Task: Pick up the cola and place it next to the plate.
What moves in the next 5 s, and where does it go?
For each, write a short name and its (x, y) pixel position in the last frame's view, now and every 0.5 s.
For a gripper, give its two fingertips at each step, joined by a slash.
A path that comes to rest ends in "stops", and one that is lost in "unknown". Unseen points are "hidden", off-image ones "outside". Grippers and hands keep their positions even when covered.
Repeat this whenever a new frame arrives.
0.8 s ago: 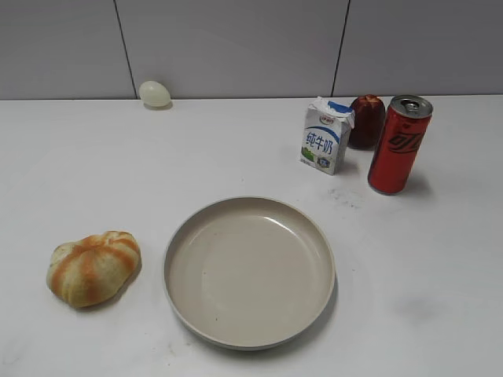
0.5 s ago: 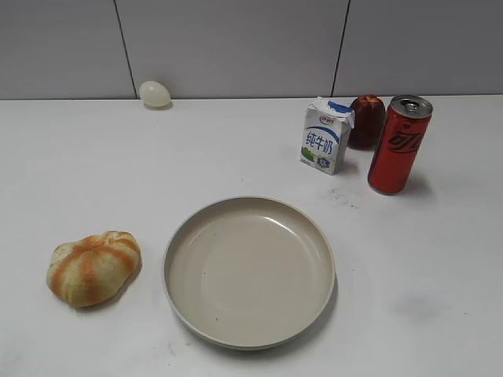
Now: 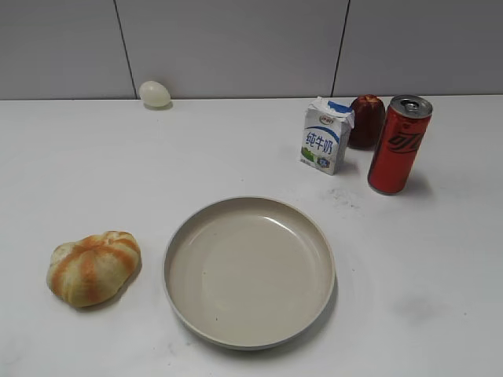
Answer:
red cola can: (399, 145) (399, 145) (399, 145) (399, 145) (399, 145) (399, 145) (400, 145) (408, 144) (417, 116) (398, 165) (373, 227)
robot's right gripper: outside outside outside (426, 38)/(480, 43) (386, 81)/(431, 80) (381, 113)/(423, 110) (384, 115)/(423, 112) (393, 118)/(431, 115) (400, 72)/(443, 69) (368, 151)/(412, 141) (350, 197)/(393, 187)

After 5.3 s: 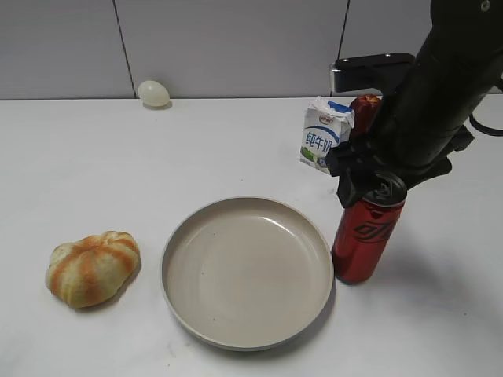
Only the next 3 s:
robot's right gripper: (347, 198)/(391, 189) (343, 205)/(392, 196) (334, 118)/(384, 113) (393, 54)/(439, 54) (474, 43)/outside outside outside

